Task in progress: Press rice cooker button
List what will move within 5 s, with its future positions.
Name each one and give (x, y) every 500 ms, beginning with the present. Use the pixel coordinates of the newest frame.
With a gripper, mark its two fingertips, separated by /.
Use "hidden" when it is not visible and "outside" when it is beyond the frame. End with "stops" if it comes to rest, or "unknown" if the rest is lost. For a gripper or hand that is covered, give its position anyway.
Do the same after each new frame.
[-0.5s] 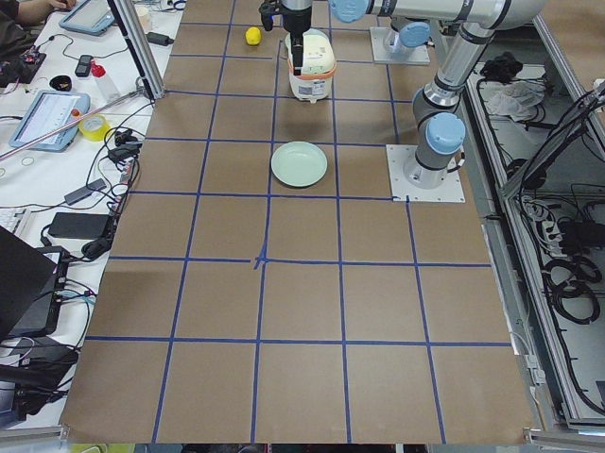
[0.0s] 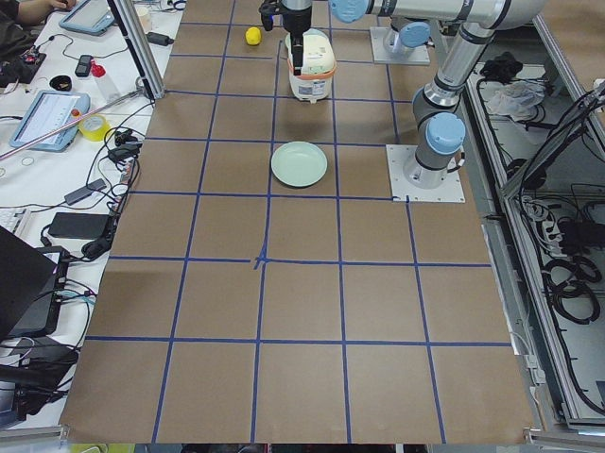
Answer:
right gripper: (302, 24)/(302, 22) (302, 24)/(302, 22) (302, 24)/(302, 22) (306, 26)/(306, 24) (310, 29)/(310, 27) (313, 32)/(313, 30) (313, 36)/(313, 34) (312, 38)/(312, 36) (310, 33)/(310, 31) (306, 28)/(306, 26) (299, 23)/(299, 21)

